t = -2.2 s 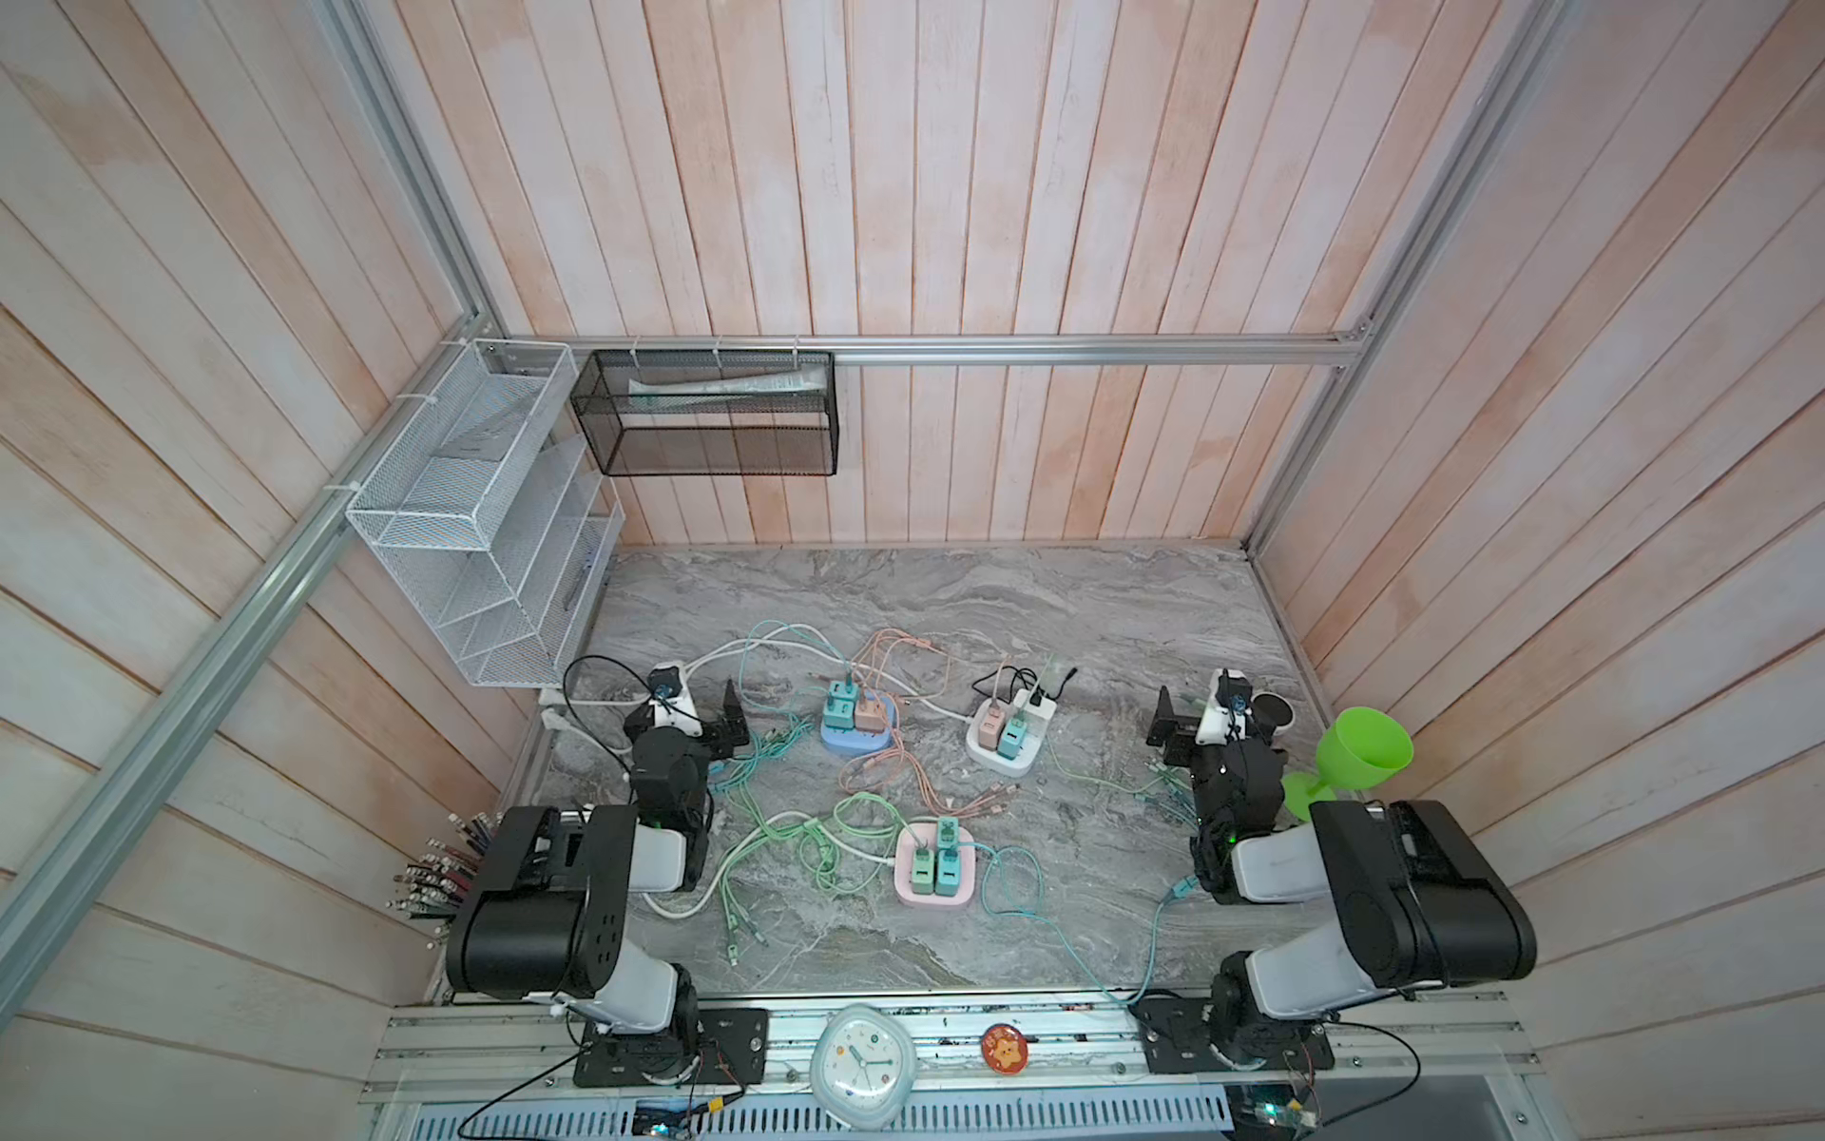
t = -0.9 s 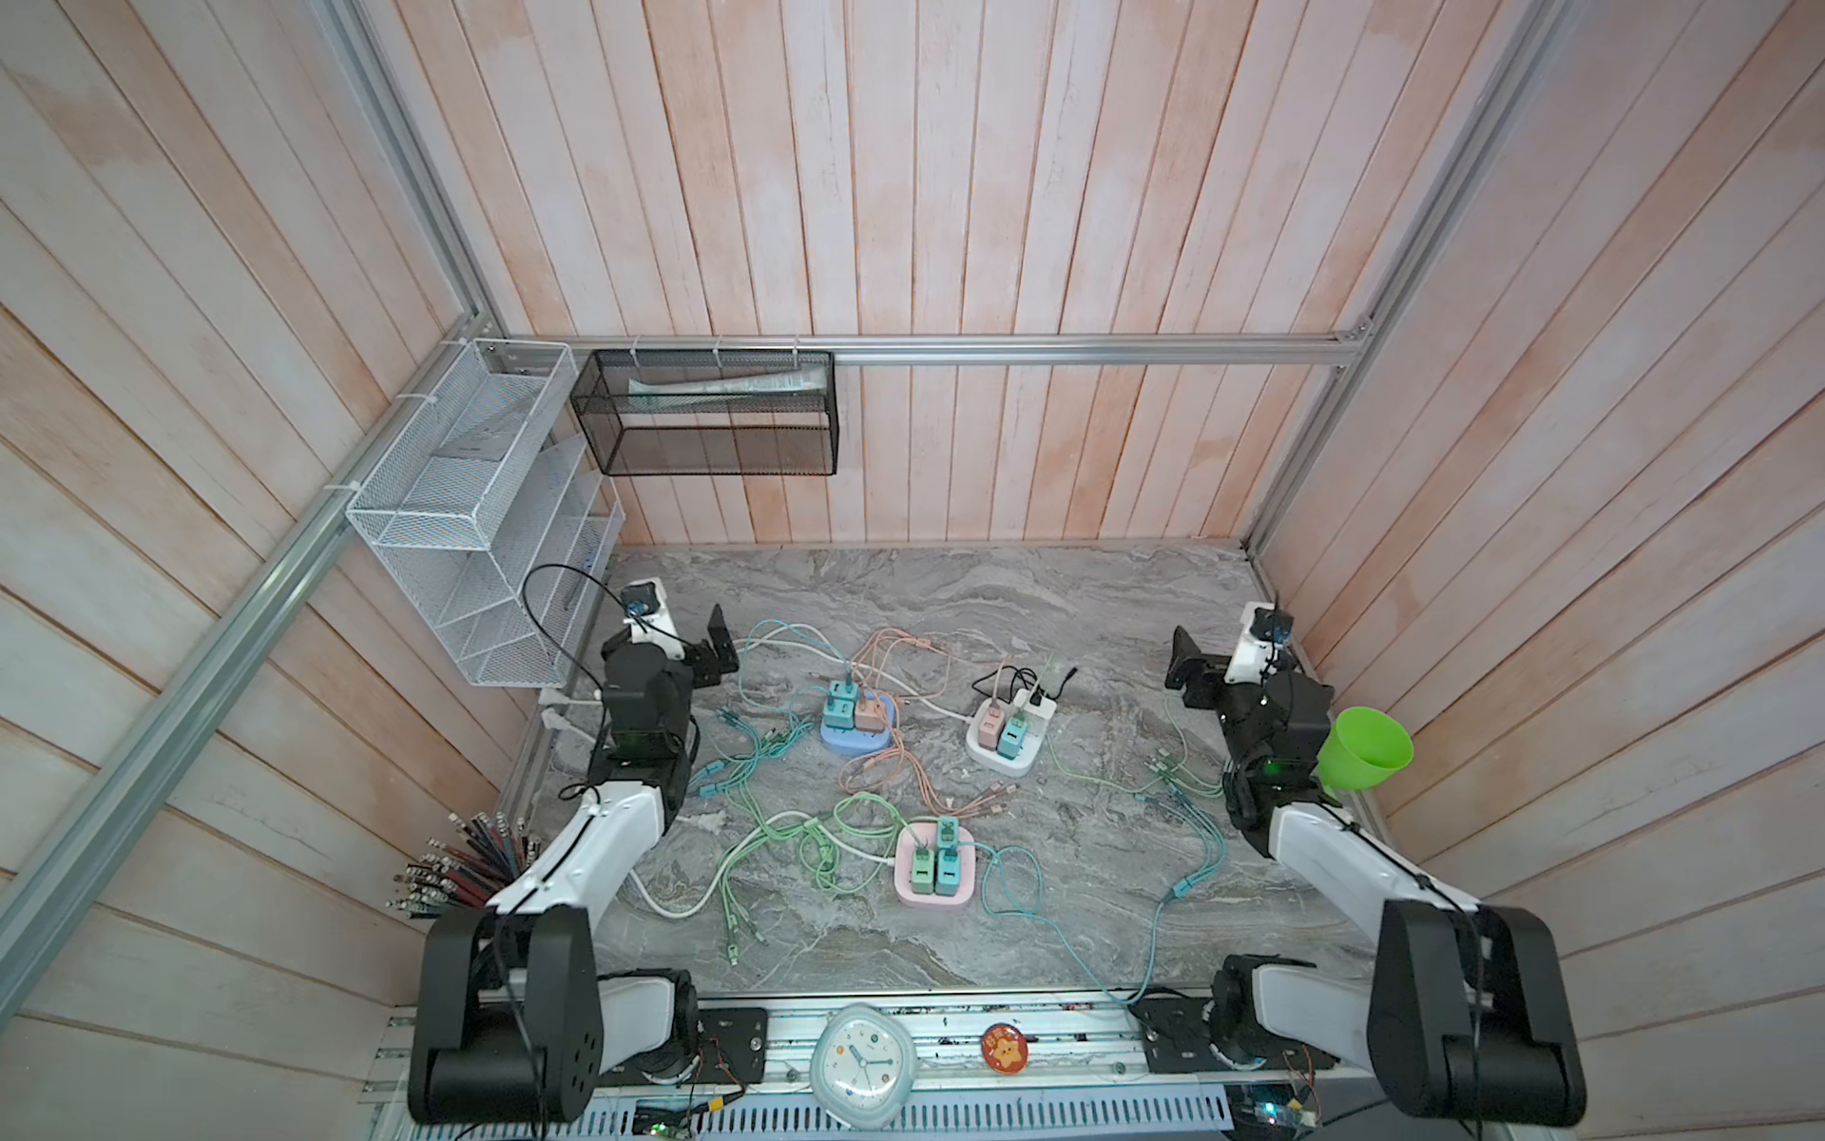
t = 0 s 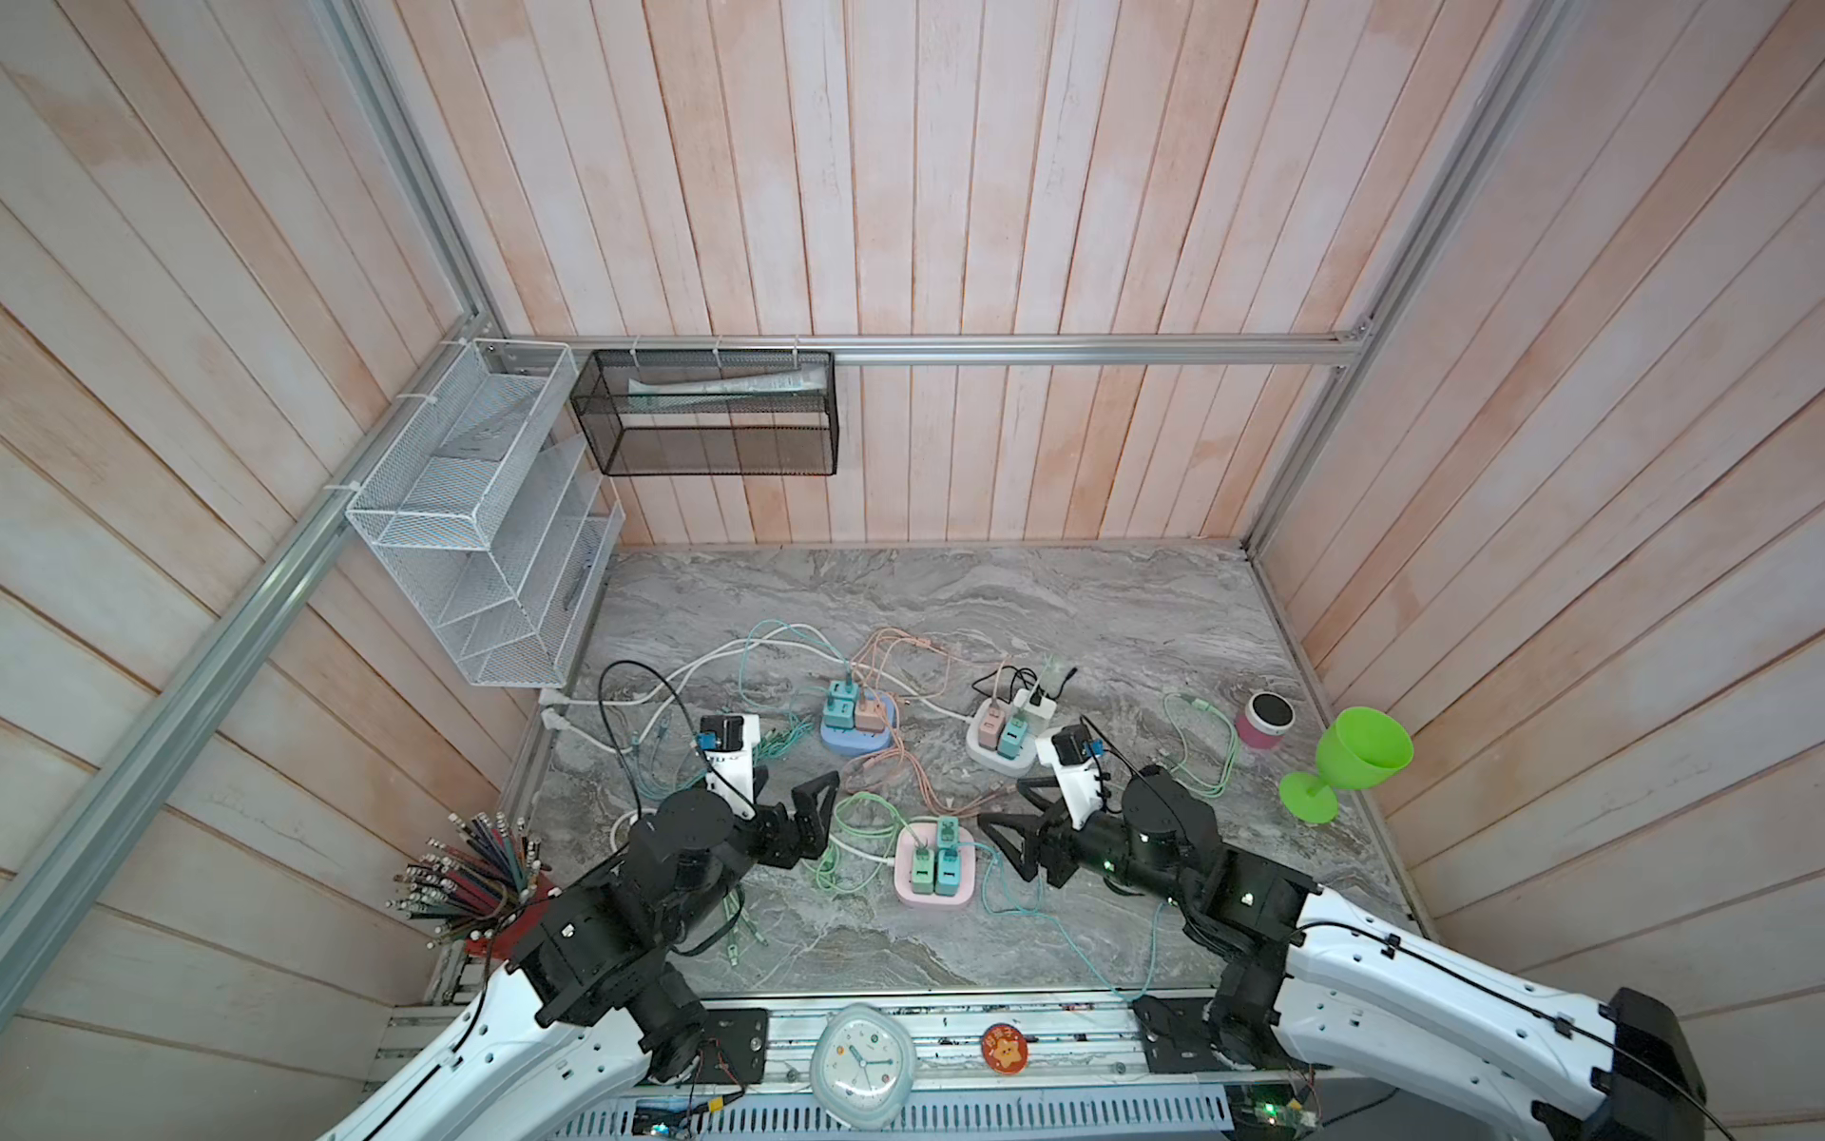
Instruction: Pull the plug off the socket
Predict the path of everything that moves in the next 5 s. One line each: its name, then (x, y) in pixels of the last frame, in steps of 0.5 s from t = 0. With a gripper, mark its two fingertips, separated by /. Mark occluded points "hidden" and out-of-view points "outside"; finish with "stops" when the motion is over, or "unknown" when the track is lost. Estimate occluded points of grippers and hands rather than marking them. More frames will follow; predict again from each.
pink power strip: (935, 861) (935, 861) (935, 861) (936, 860) (938, 851) (940, 846) (940, 843) (938, 841) (957, 840) (982, 837) (987, 836)
light green plug: (924, 867) (924, 867) (923, 867) (922, 866) (927, 861) hidden hidden (928, 849) (947, 847) (969, 844) hidden
teal plug: (947, 870) (947, 870) (946, 870) (945, 868) (950, 860) (954, 854) (954, 850) (951, 849) (969, 847) (996, 842) (1001, 839)
mint plug: (947, 836) (947, 836) (947, 836) (947, 834) (947, 827) hidden hidden (948, 816) (967, 817) (990, 815) (995, 813)
left gripper: (796, 790)/(835, 773) (877, 893)/(916, 897) (896, 892)/(929, 908) (900, 855)/(928, 888) (913, 851)/(942, 889) (936, 843)/(972, 883) (928, 839)/(958, 877) (914, 839)/(941, 877) (937, 833)/(964, 873) (962, 823)/(988, 863) (967, 819)/(992, 859)
right gripper: (978, 819)/(1021, 784) (977, 851)/(1020, 820) (965, 868)/(1004, 840) (959, 867)/(993, 843) (966, 838)/(998, 820) (976, 820)/(1008, 805) (973, 829)/(1004, 811) (961, 836)/(993, 816) (975, 823)/(1002, 801) (1001, 810)/(1023, 786) (1035, 776)/(1060, 761)

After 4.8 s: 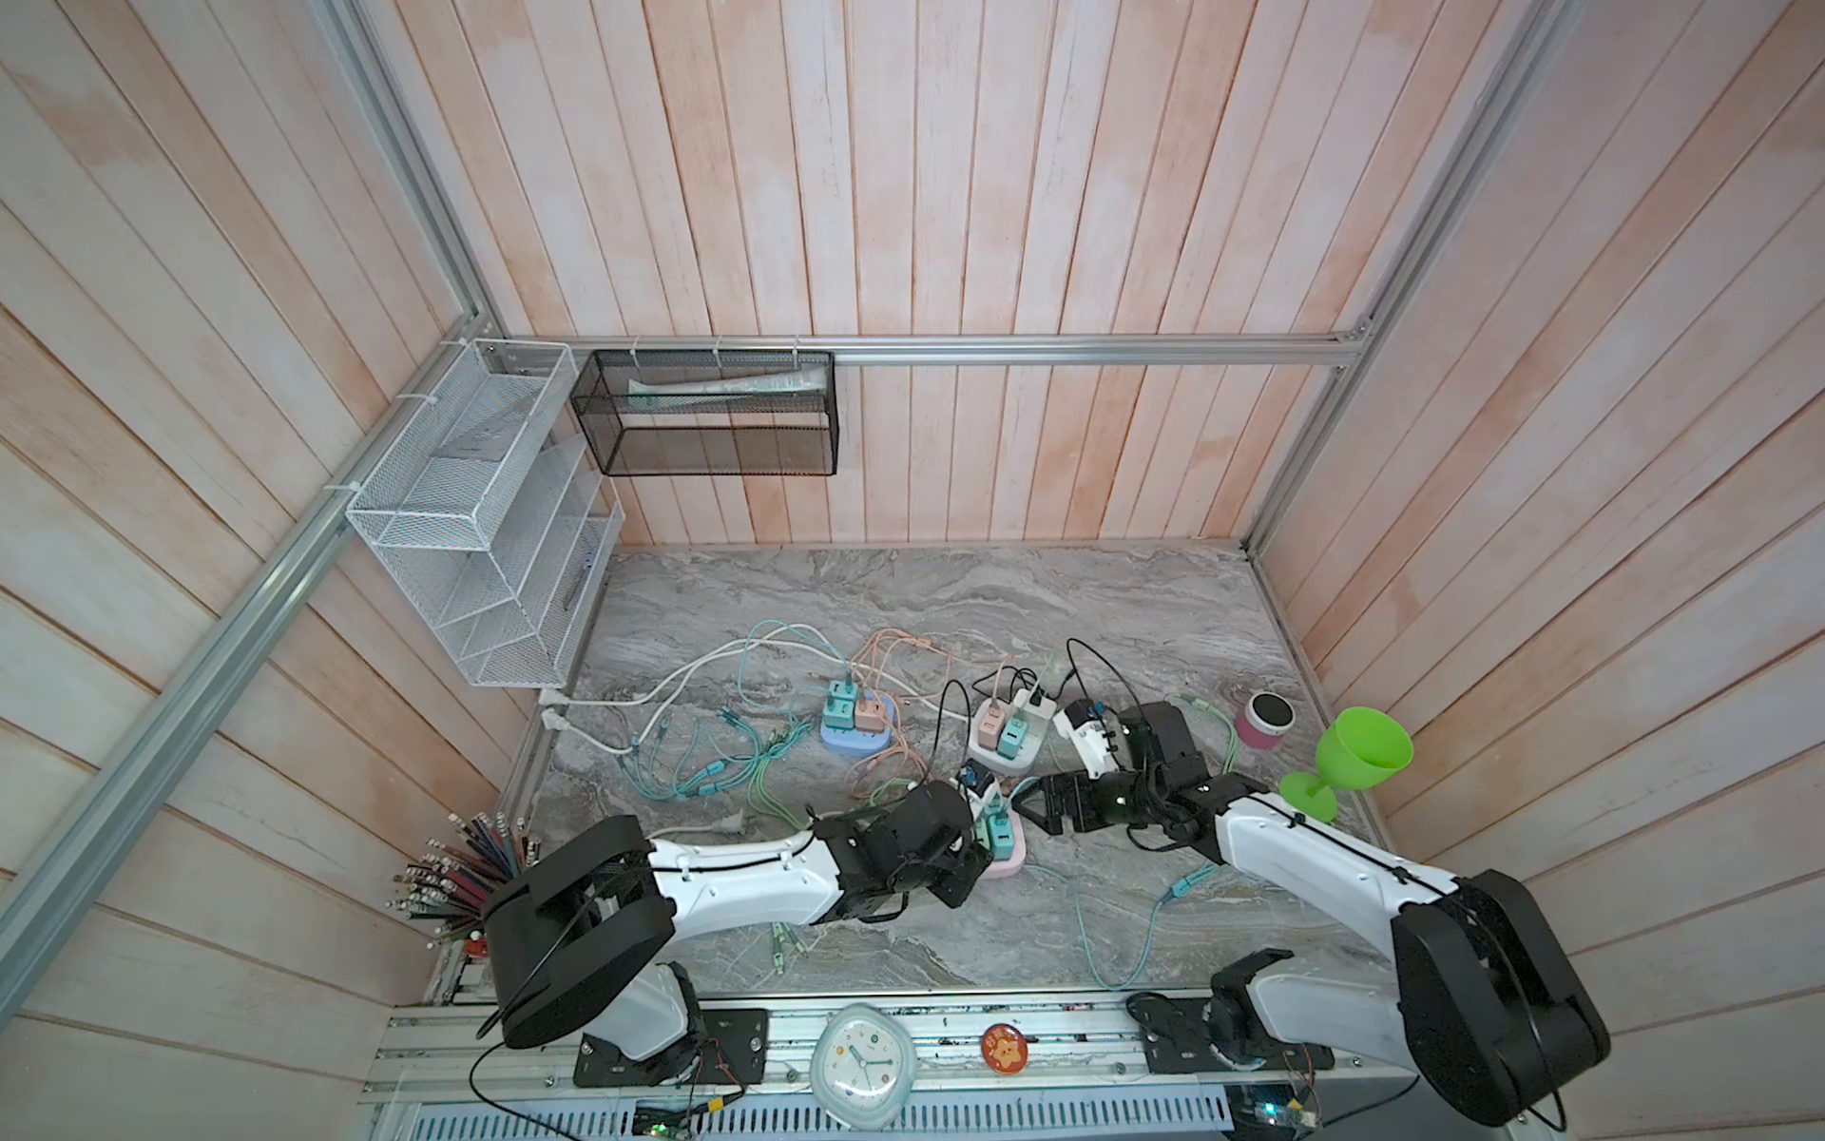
right gripper: (1009, 802)/(1032, 782) (1072, 739)/(1101, 730) (1035, 810)/(1064, 793) (1023, 839)/(1050, 823) (1006, 855)/(1029, 836) (995, 829)/(1020, 812) stops

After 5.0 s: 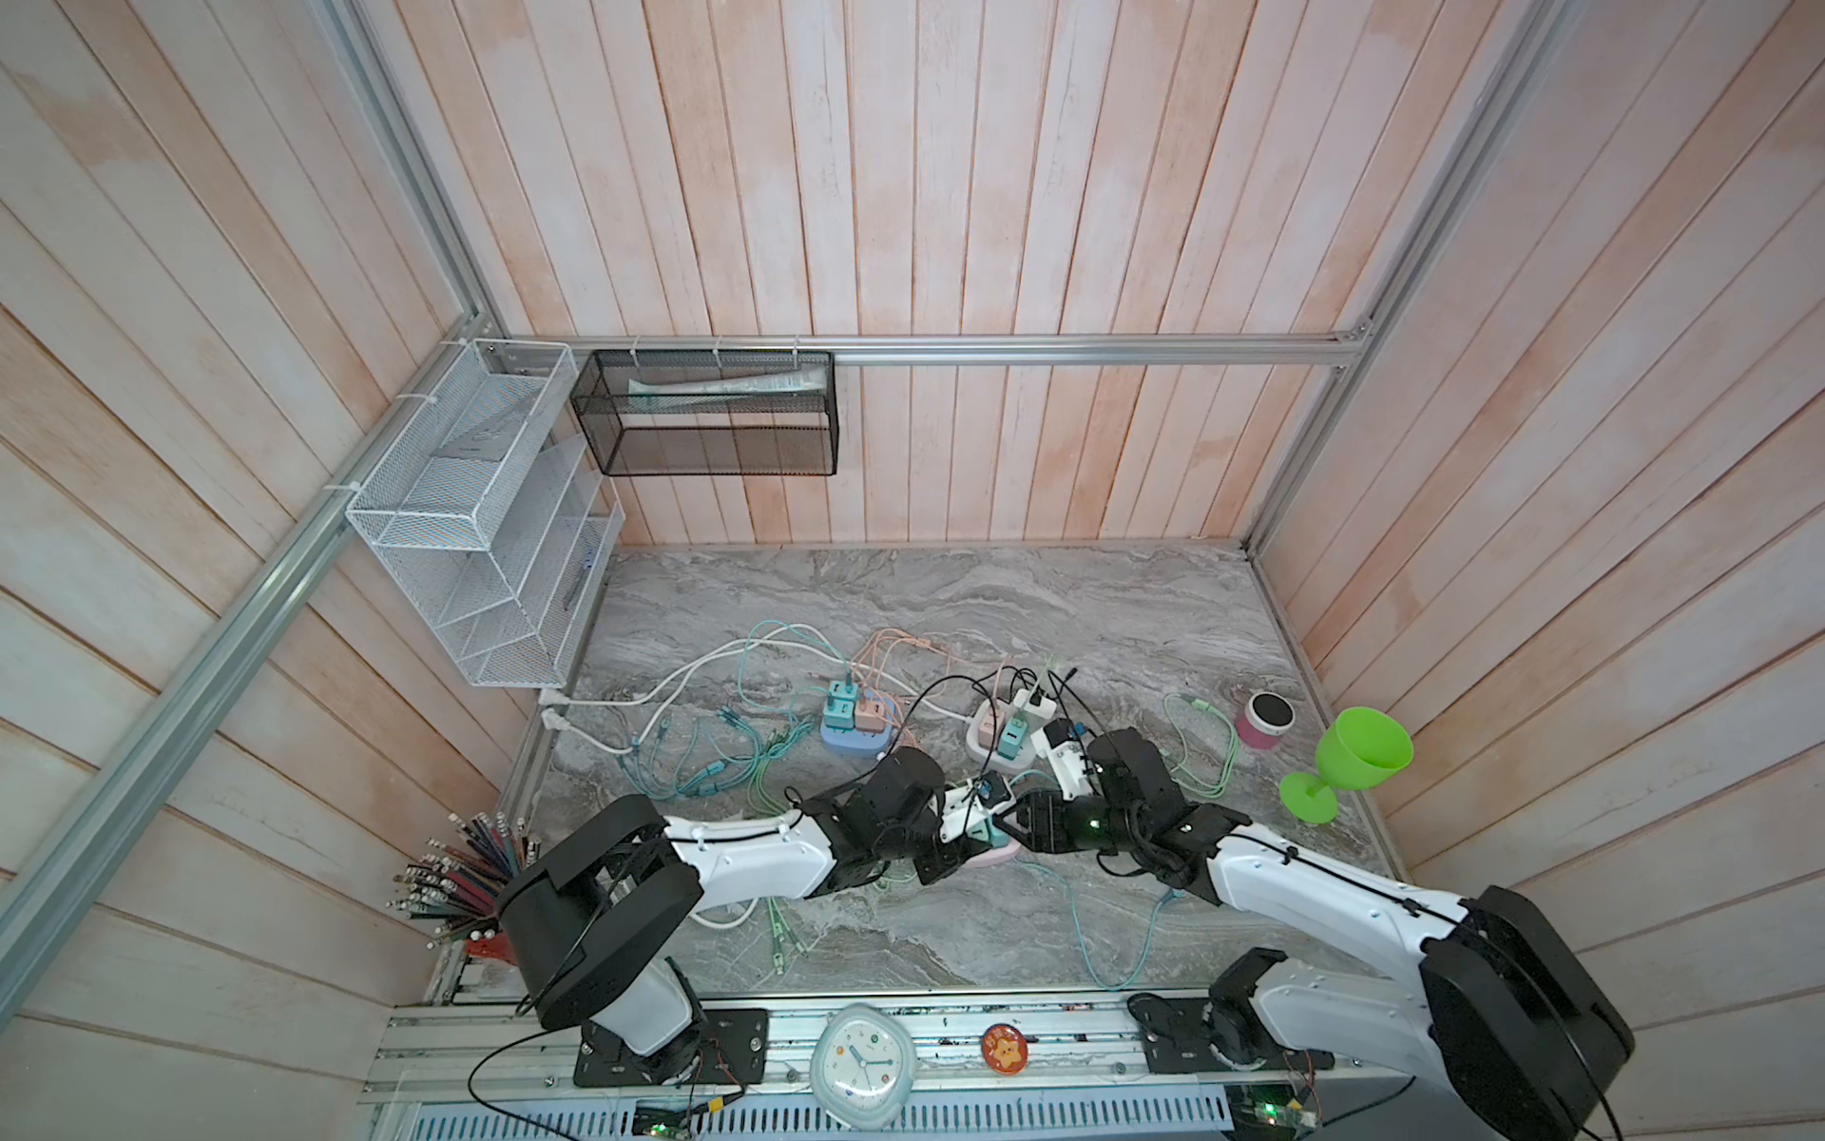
light green plug: (978, 833) (978, 833) (972, 833) (972, 833) hidden hidden hidden (921, 813) (915, 814) (912, 831) (904, 839)
left gripper: (972, 813)/(987, 844) (972, 813)/(987, 844) (967, 816)/(984, 847) (967, 816)/(984, 847) (967, 804)/(984, 833) (958, 790)/(975, 822) (931, 791)/(951, 817) (912, 801)/(932, 827) (907, 799)/(927, 820) (911, 811)/(934, 805) (896, 818)/(913, 809)

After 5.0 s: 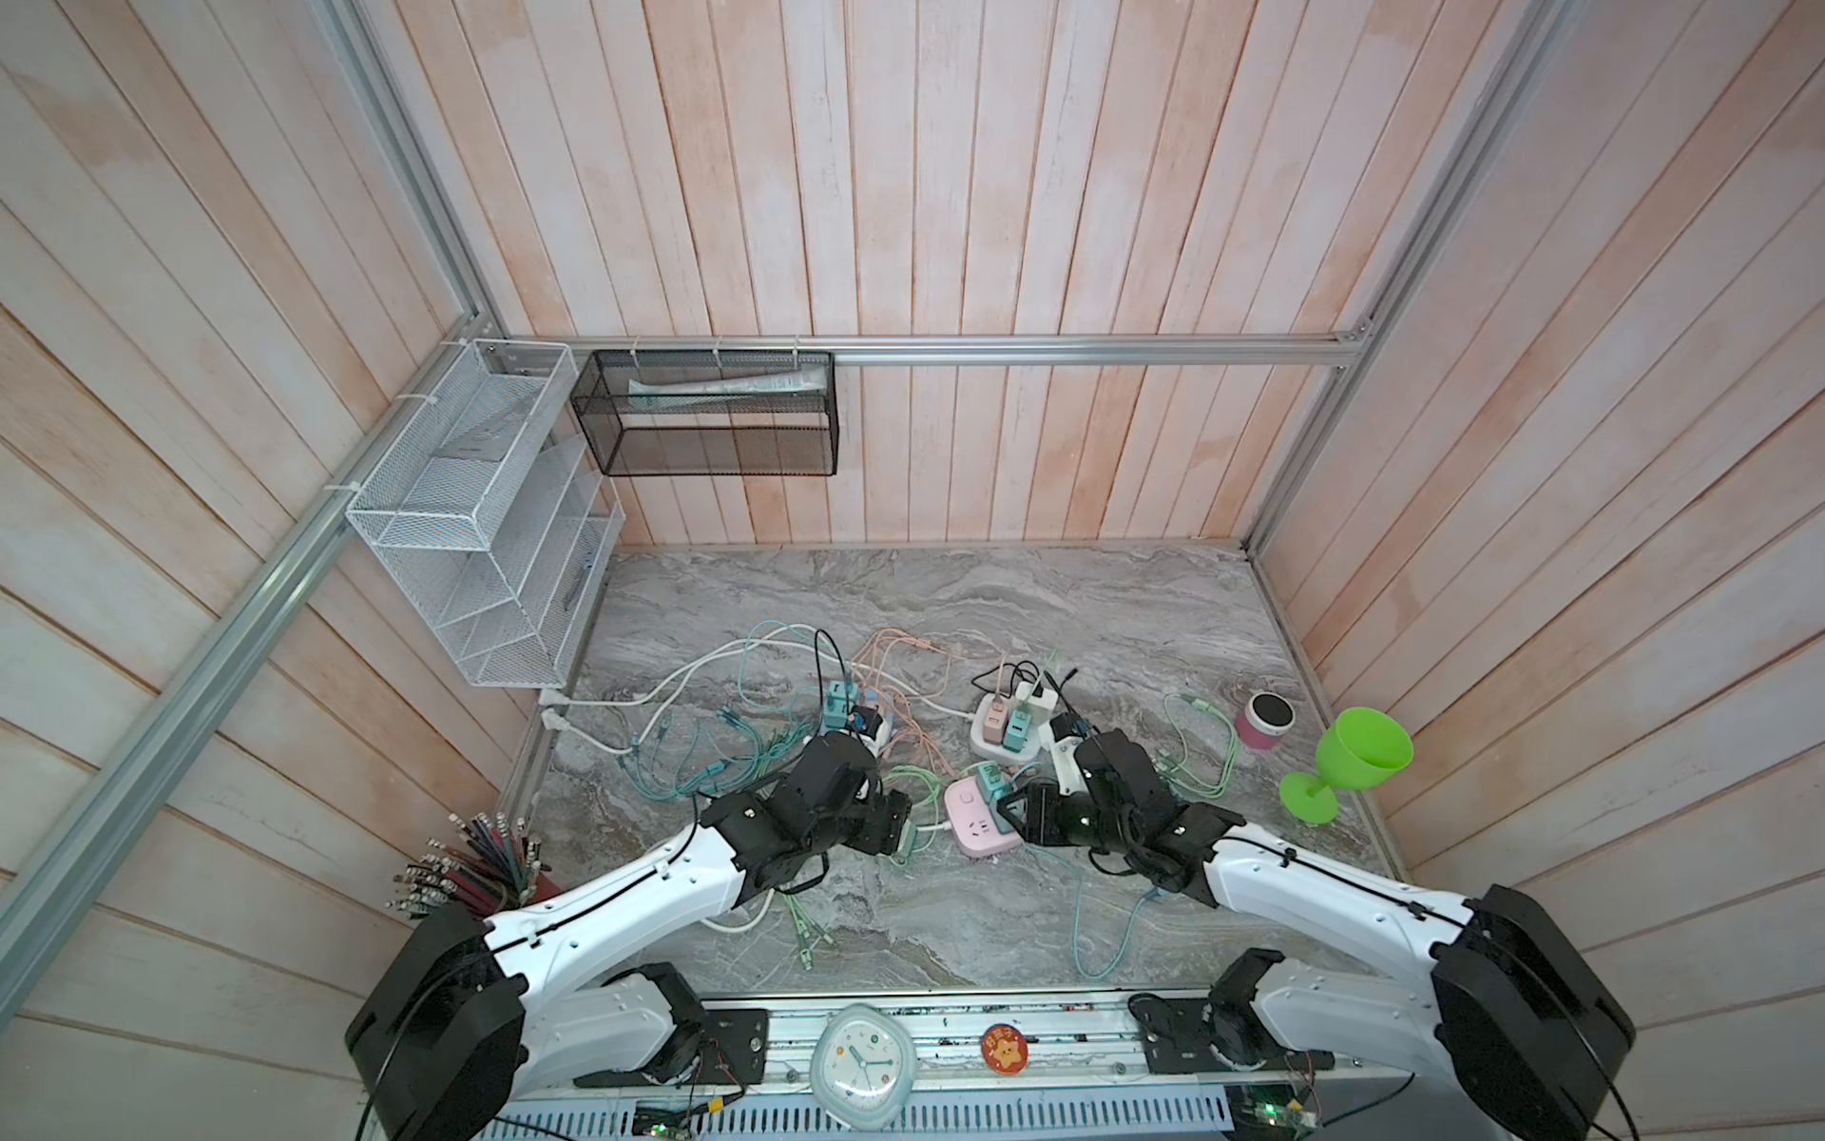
light green plug: (904, 839) (904, 841) (904, 850) (915, 859) (924, 867) stops
left gripper: (895, 819)/(912, 810) (904, 807)/(927, 799) (930, 796)/(950, 802) (948, 791)/(965, 817) (953, 795)/(970, 826) (954, 793)/(971, 822) (956, 790)/(973, 819) (959, 789)/(976, 818) stops

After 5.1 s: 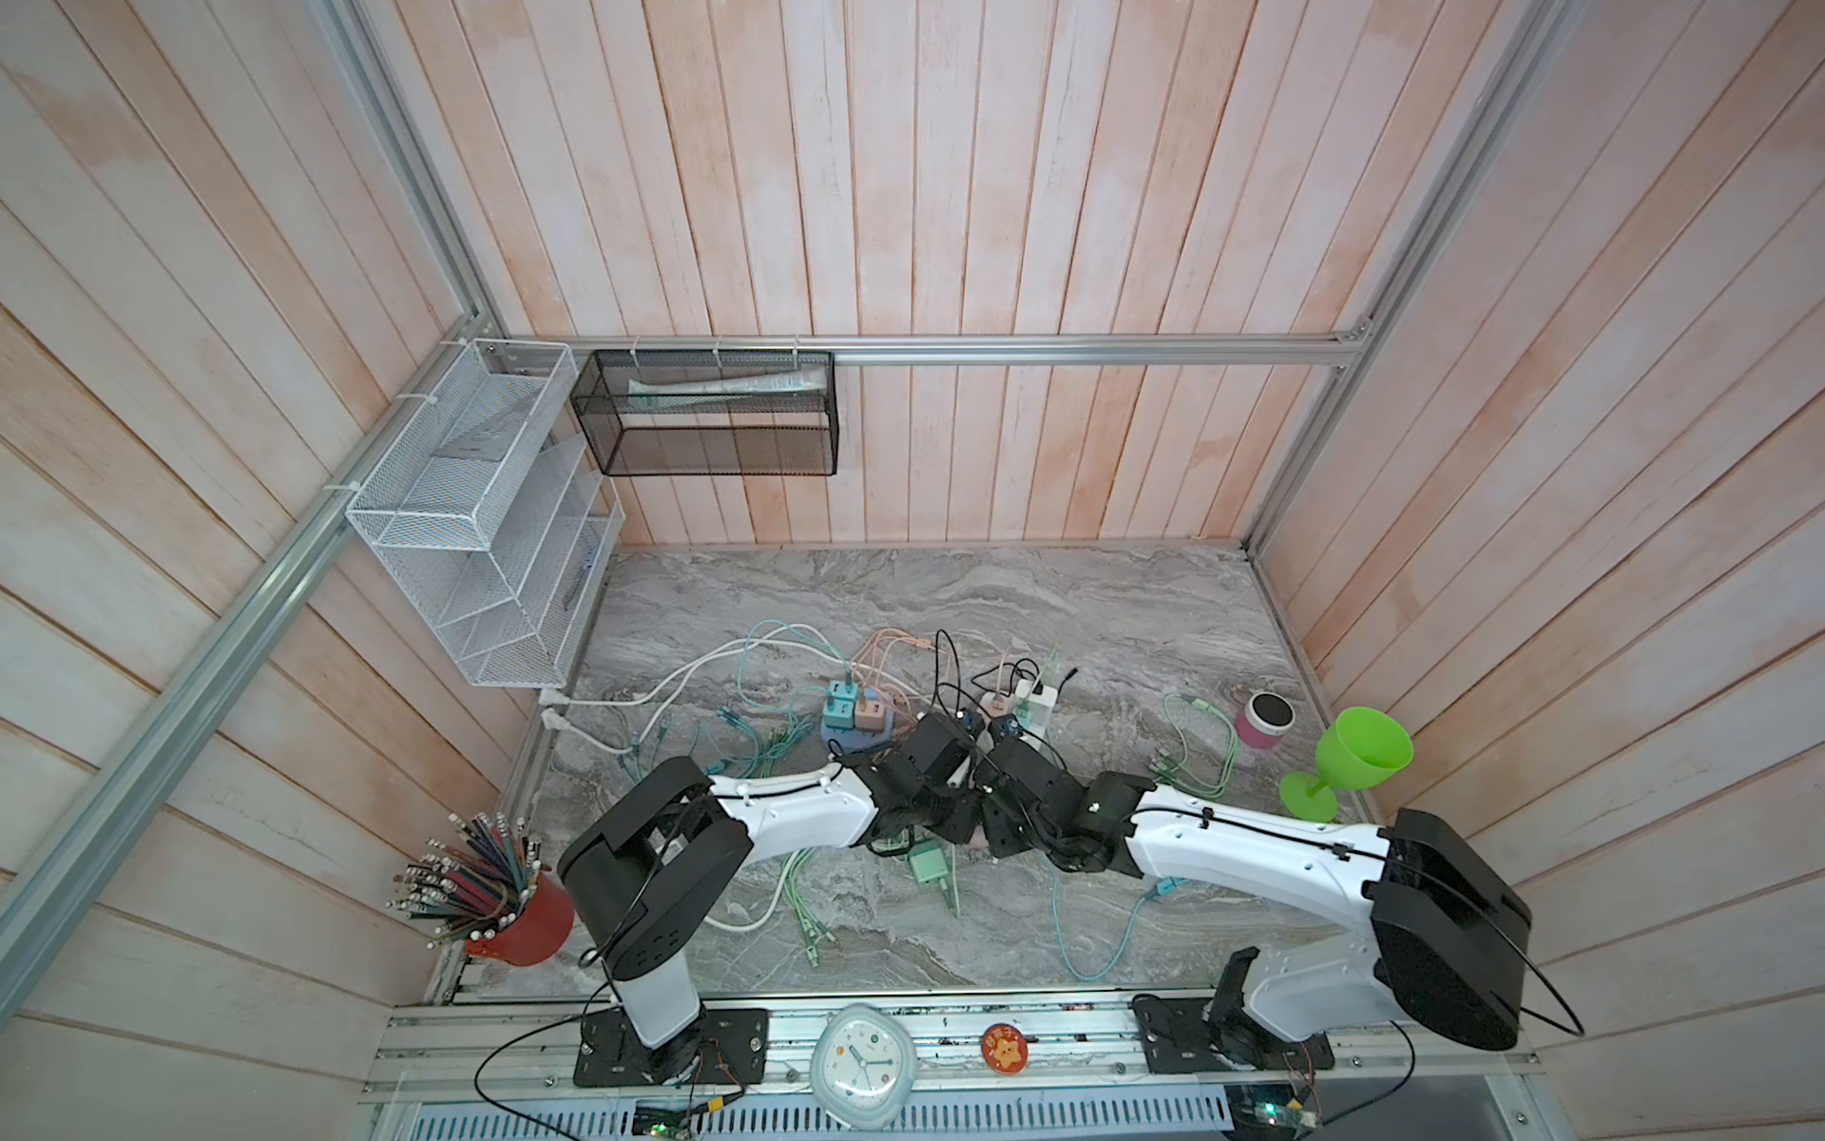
right gripper: (984, 810)/(1007, 790) (1014, 814)/(1039, 796) (1050, 828)/(1079, 807) (1053, 828)/(1083, 806) (1050, 819)/(1081, 796) (1063, 814)/(1091, 790) (1061, 833)/(1086, 802) (1052, 830)/(1084, 799) (1052, 828)/(1086, 799) (1056, 815)/(1091, 792) (1063, 773)/(1097, 757)

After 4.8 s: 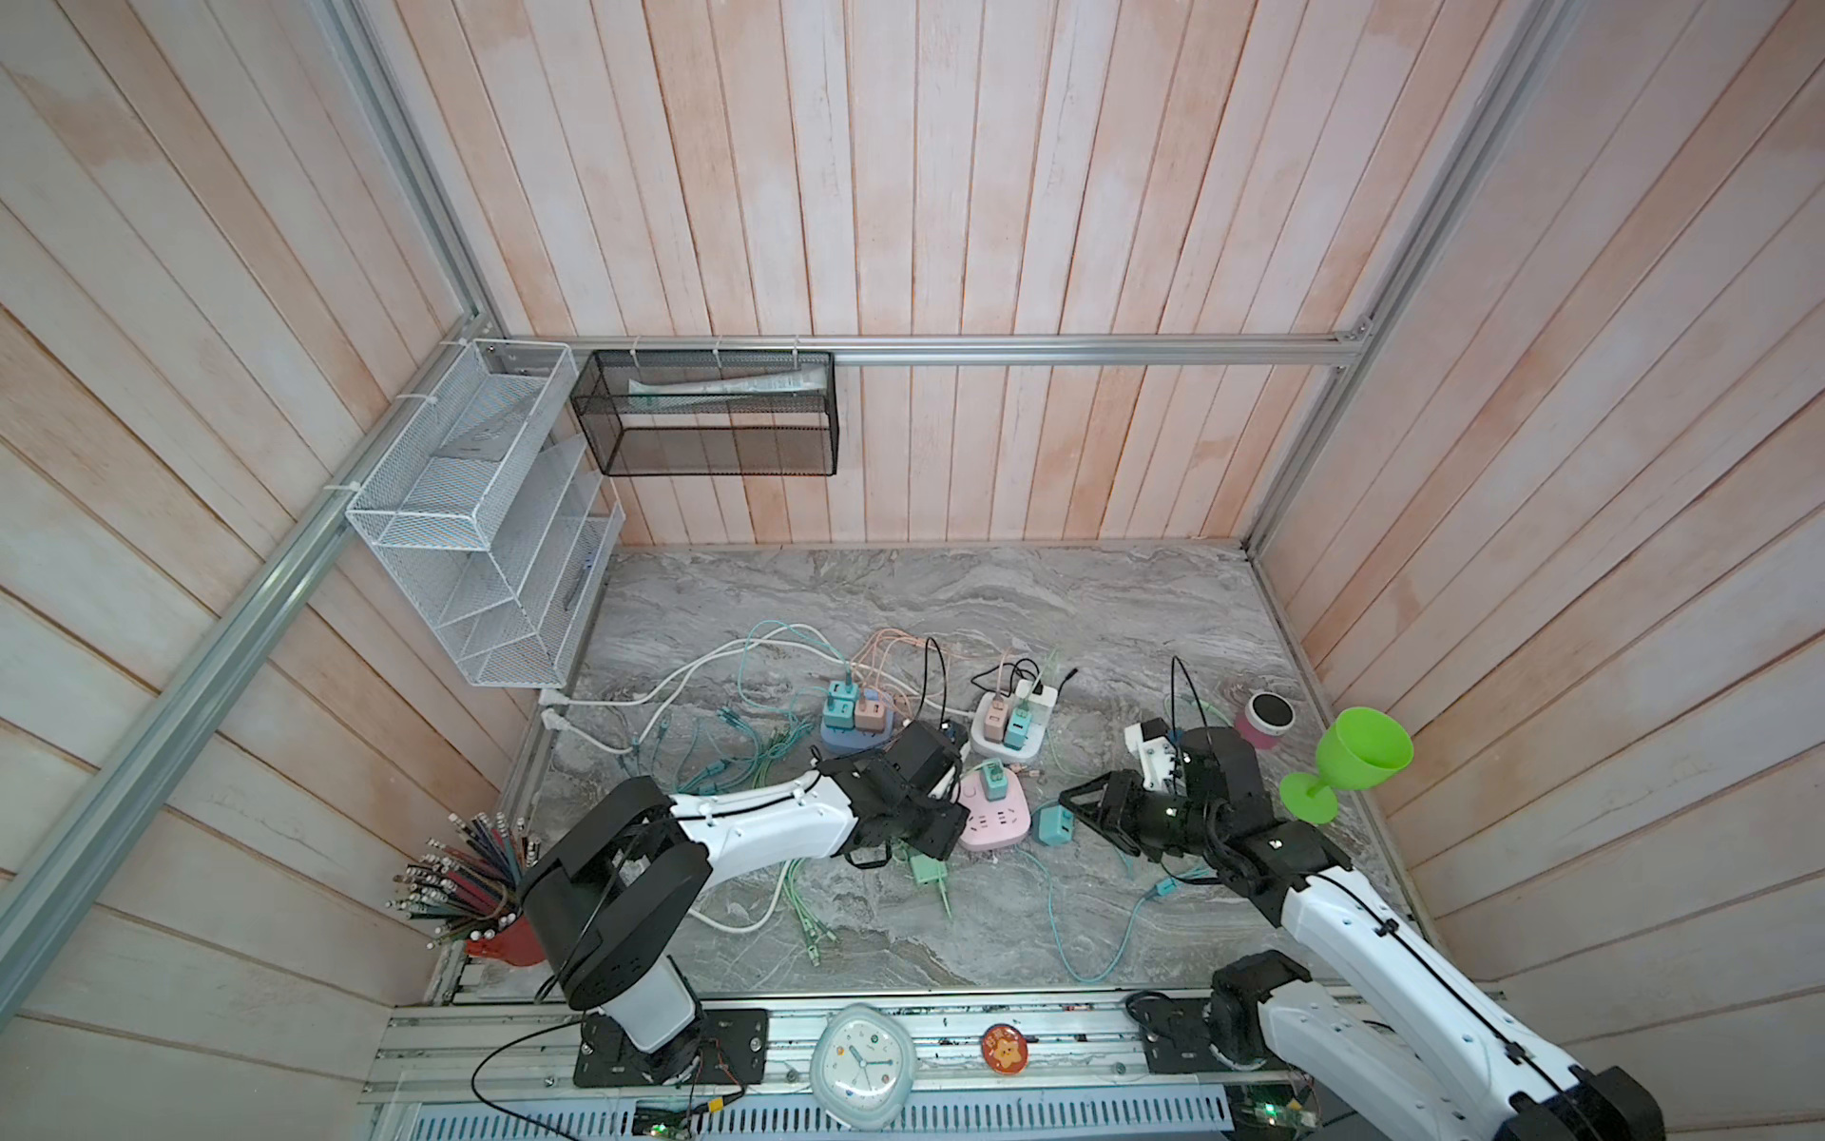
right gripper: (1058, 799)/(1092, 779) (1069, 745)/(1104, 733) (1030, 771)/(1057, 756) (1001, 789)/(1024, 770) (988, 789)/(1013, 770) (981, 787)/(1007, 770) (976, 787)/(1002, 768) (975, 787)/(1001, 767) (974, 784)/(1001, 766) (962, 778)/(991, 761) (960, 774)/(989, 757)

